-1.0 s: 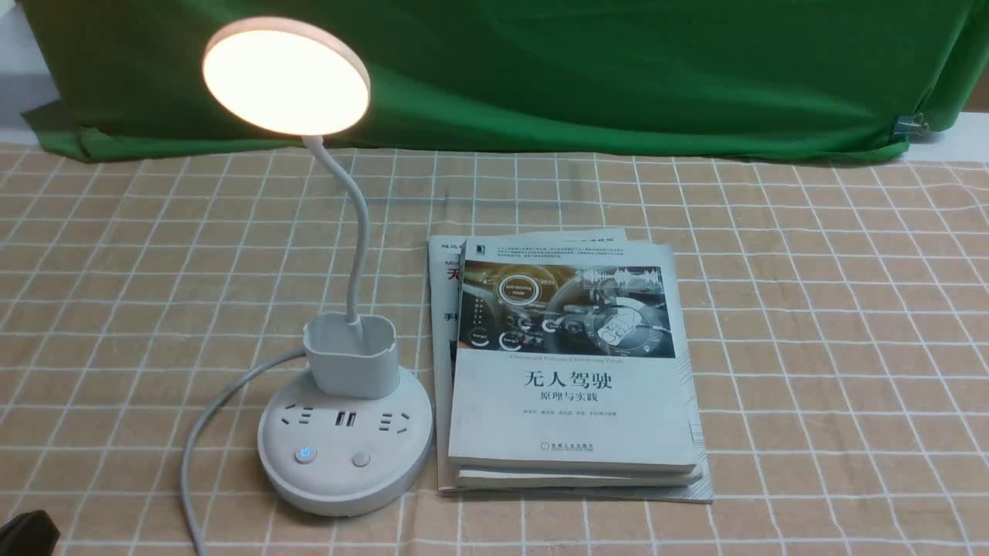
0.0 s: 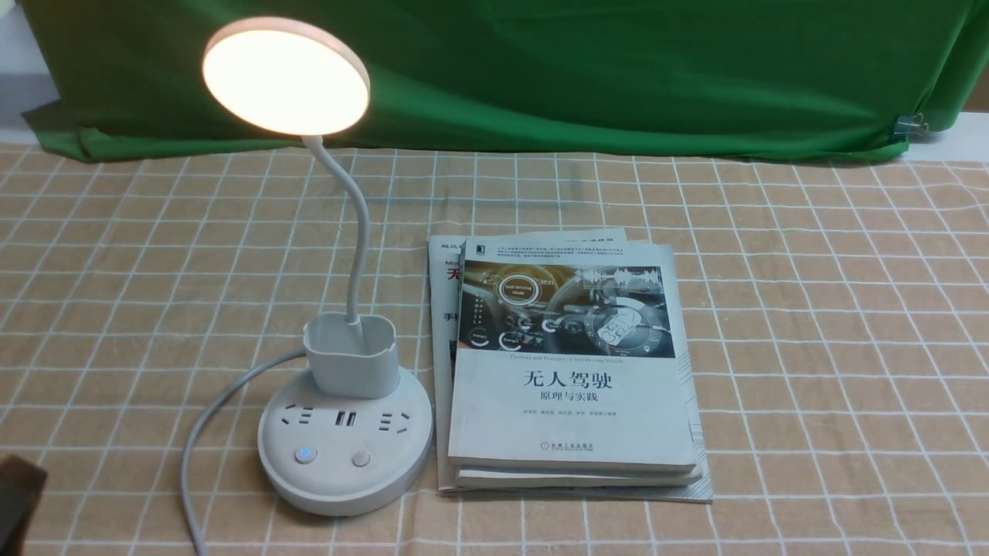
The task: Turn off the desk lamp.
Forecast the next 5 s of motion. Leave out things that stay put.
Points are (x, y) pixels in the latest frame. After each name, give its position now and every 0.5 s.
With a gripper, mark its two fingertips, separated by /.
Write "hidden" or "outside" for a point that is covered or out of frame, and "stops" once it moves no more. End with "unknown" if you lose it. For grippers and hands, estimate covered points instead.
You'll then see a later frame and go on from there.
robot's left gripper: outside outside/(0, 428) (170, 474)/(171, 474) (341, 486)/(342, 487) (369, 475)/(369, 475) (381, 480)/(382, 481) (374, 454)/(375, 454) (373, 464)/(373, 464) (373, 443)/(374, 443) (374, 471)/(375, 471) (381, 432)/(382, 432)

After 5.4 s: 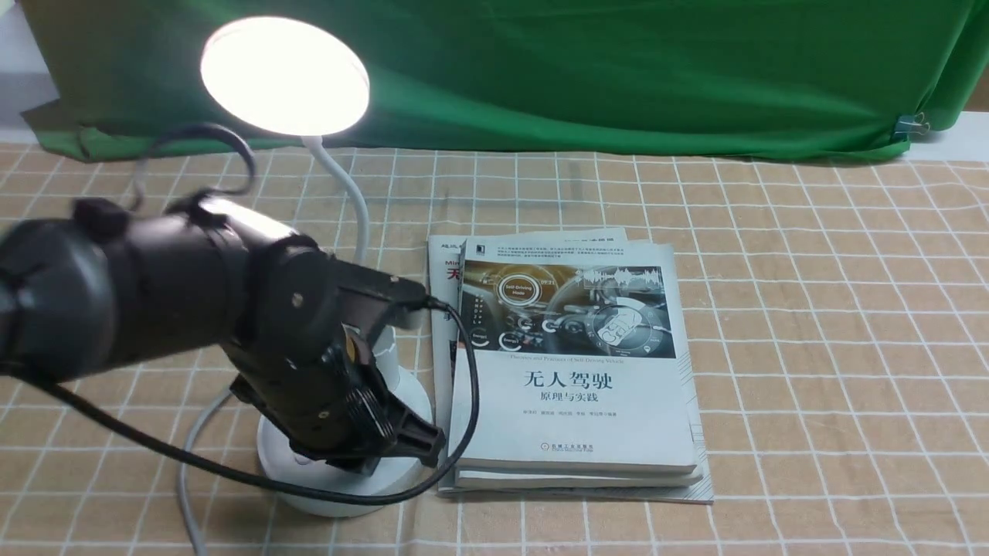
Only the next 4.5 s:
robot's left gripper: (371, 467)/(371, 468) (364, 449)/(365, 449) (358, 415)/(359, 415) (234, 421)/(235, 421) (183, 551)/(184, 551) (166, 546)/(167, 547) (9, 514)/(10, 514) (17, 534)/(18, 534) stops

